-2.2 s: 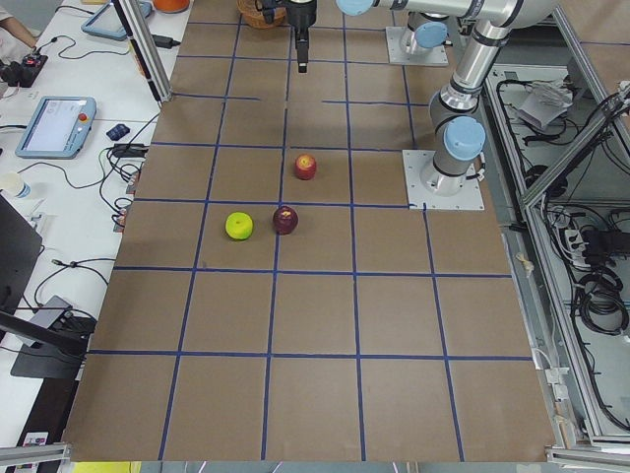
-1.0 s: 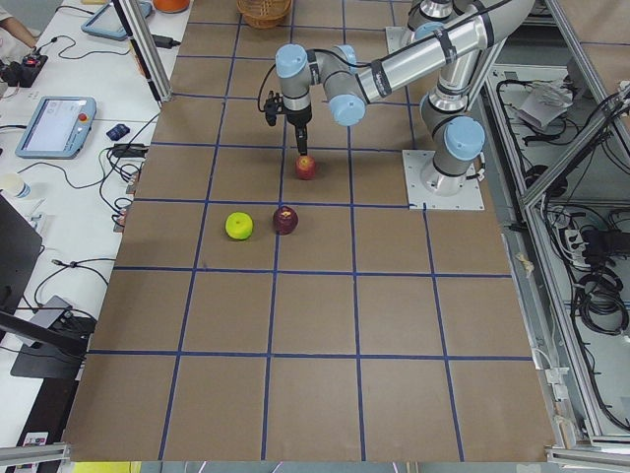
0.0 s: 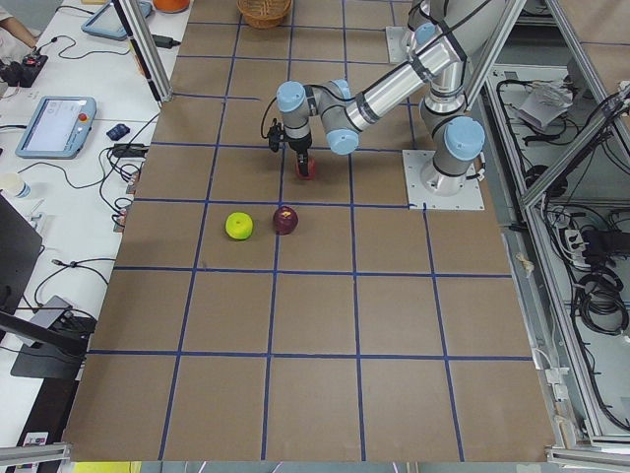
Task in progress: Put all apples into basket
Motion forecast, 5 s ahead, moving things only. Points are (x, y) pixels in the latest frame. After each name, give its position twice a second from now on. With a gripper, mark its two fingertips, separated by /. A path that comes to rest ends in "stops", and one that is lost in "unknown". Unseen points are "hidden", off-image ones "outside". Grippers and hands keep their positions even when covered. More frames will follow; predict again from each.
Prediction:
red-yellow apple: (305, 167) (299, 144) (293, 121) (288, 98) stops
dark red apple: (285, 220) (285, 220) (285, 220) (285, 220) (285, 220) (285, 220) (285, 220) (285, 220) (285, 220) (284, 217) (282, 195)
robot's left gripper: (306, 176)/(305, 158) (298, 147)/(293, 130) (289, 105)/(284, 88) (292, 105)/(286, 88) (275, 99)/(269, 80) (270, 133)/(270, 112) (284, 201)/(285, 177) (285, 223)/(286, 197) (283, 227)/(283, 201) (286, 226)/(287, 203) (281, 200)/(283, 181)
robot's right gripper: outside outside outside outside outside (293, 13)/outside (285, 57)/(290, 44) (285, 87)/(289, 74) (285, 98)/(289, 85) (284, 107)/(288, 95) (282, 101)/(285, 90)

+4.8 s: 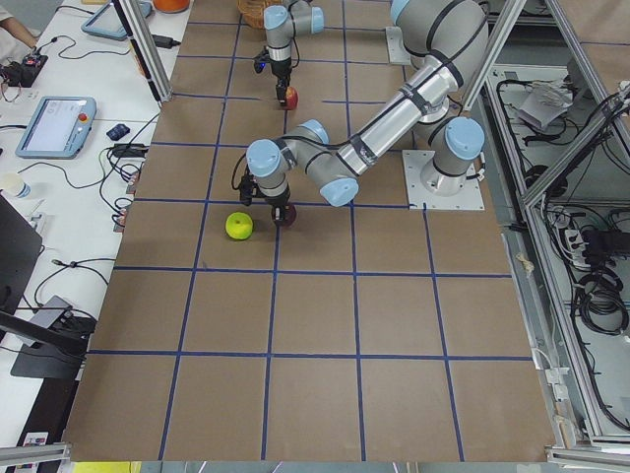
dark red apple: (283, 214) (280, 167) (276, 120) (275, 97) stops
robot's left gripper: (283, 217)/(284, 197) (279, 176)/(282, 158) (275, 124)/(274, 107) (278, 101)/(276, 86) (280, 99)/(279, 84) (274, 95)/(272, 76) (255, 106)/(257, 85) (242, 166)/(245, 142) (238, 215)/(242, 190) (241, 233)/(245, 208) (242, 235)/(246, 214)
robot's right gripper: (284, 107)/(287, 96) (275, 77)/(279, 66) (268, 12)/(273, 3) outside outside outside outside (263, 3)/outside (272, 43)/(277, 31) (277, 76)/(284, 63) (276, 91)/(283, 78)

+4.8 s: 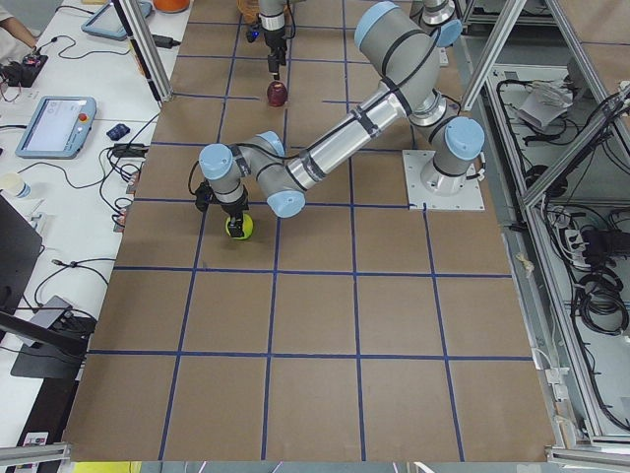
dark red apple: (277, 95) hidden hidden hidden hidden (264, 10) hidden hidden hidden hidden hidden
green apple: (238, 226) (246, 197) (254, 168) (262, 139) (265, 116) (270, 98) (274, 96) stops
robot's left gripper: (243, 238)/(247, 215) (244, 216)/(249, 195) (262, 177)/(263, 157) (268, 151)/(266, 133) (271, 120)/(267, 104) (282, 99)/(279, 83) (278, 97)/(274, 78) (270, 99)/(269, 79) (279, 92)/(278, 72) (288, 80)/(287, 59) (290, 80)/(290, 59)
robot's right gripper: (277, 86)/(283, 74) (275, 96)/(281, 84) (275, 103)/(281, 90) (269, 96)/(274, 86) (258, 44)/(265, 34) outside outside (269, 2)/outside outside outside (265, 28)/(273, 15)

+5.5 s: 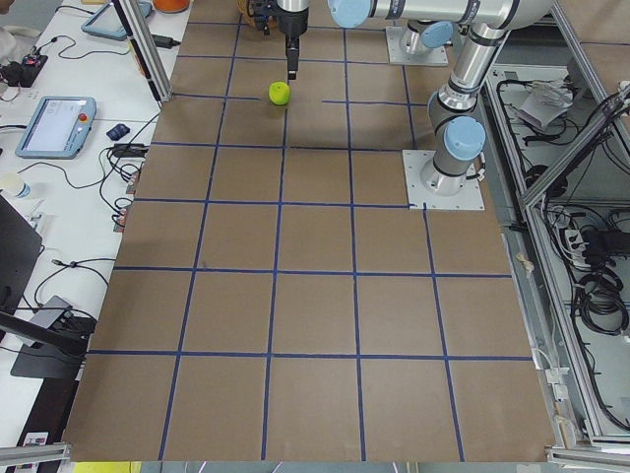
green apple: (279, 94) (279, 94) (279, 94) (279, 94) (278, 90) (271, 68) (264, 46) (259, 28) hidden hidden hidden
robot's right gripper: (271, 56)/(280, 43) (273, 86)/(282, 72) (274, 96)/(282, 81) (275, 99)/(283, 84) (275, 101)/(283, 86) (276, 102)/(283, 89) (262, 72)/(270, 59) (255, 22)/(262, 11) (259, 6)/outside (262, 5)/outside (264, 9)/outside

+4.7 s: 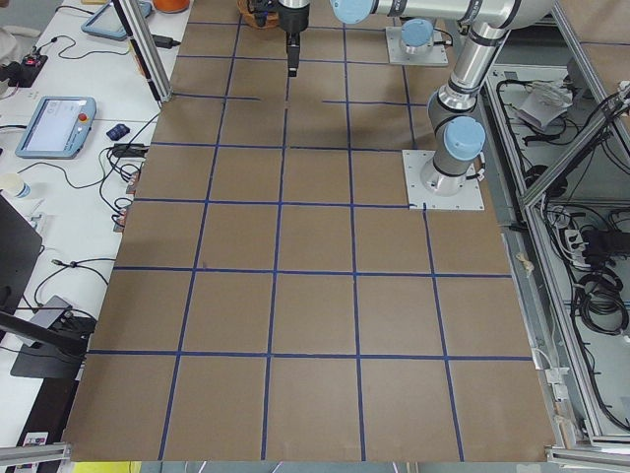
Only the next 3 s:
robot's right gripper: (263, 7)/outside (264, 8)/outside outside outside outside outside outside

